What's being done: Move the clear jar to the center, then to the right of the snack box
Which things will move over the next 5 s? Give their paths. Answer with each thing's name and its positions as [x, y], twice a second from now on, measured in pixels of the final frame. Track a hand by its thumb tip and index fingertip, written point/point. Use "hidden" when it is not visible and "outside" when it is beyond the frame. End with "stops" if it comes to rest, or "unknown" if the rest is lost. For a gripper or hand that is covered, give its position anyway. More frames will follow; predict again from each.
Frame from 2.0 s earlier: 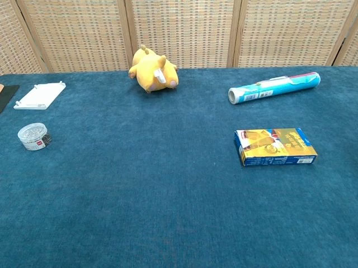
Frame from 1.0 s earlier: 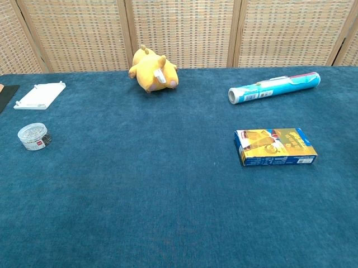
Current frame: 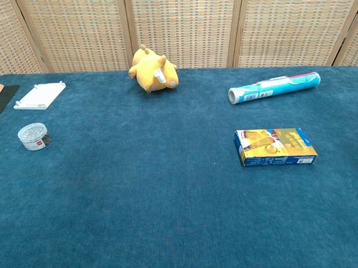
clear round plastic jar: [35, 137] [35, 137] [35, 137] [35, 138] [37, 126] [86, 113] [147, 121] [178, 143] [191, 151] stops
left robot hand: outside [2, 143]/[26, 114] [10, 144]/[33, 117] [22, 144]/[39, 124] [27, 131]/[41, 113] [77, 118]/[91, 97] [138, 126]/[153, 101] [168, 147]/[188, 112] [165, 142]/[187, 99] [81, 103]/[97, 48] outside

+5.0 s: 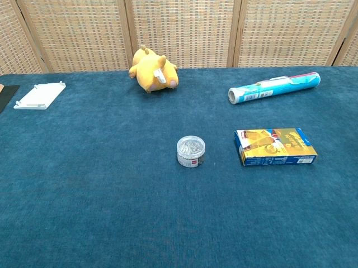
clear round plastic jar: [191, 151] [191, 151] [191, 151] [191, 151] [191, 151] [191, 151] [191, 152] [190, 156] [204, 134] [262, 104] [316, 119]
right robot hand: outside [343, 112]/[317, 46] [225, 138]/[197, 84] [188, 152]/[167, 109] [192, 160]/[174, 123] [201, 166]/[184, 131] [203, 168]/[187, 134] [202, 167]/[189, 140] [216, 145]/[202, 117] [273, 114]/[261, 88] [328, 129]/[316, 103]

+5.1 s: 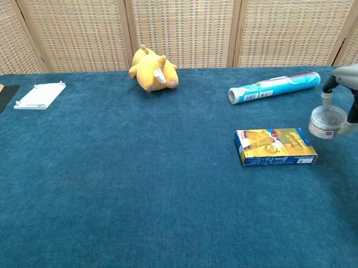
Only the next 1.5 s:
clear round plastic jar: [327, 122] [329, 131] [338, 138] [336, 143]
right robot hand: [338, 132]/[327, 106] [341, 142]/[329, 115] [348, 149]/[337, 122] [357, 143]/[341, 104]

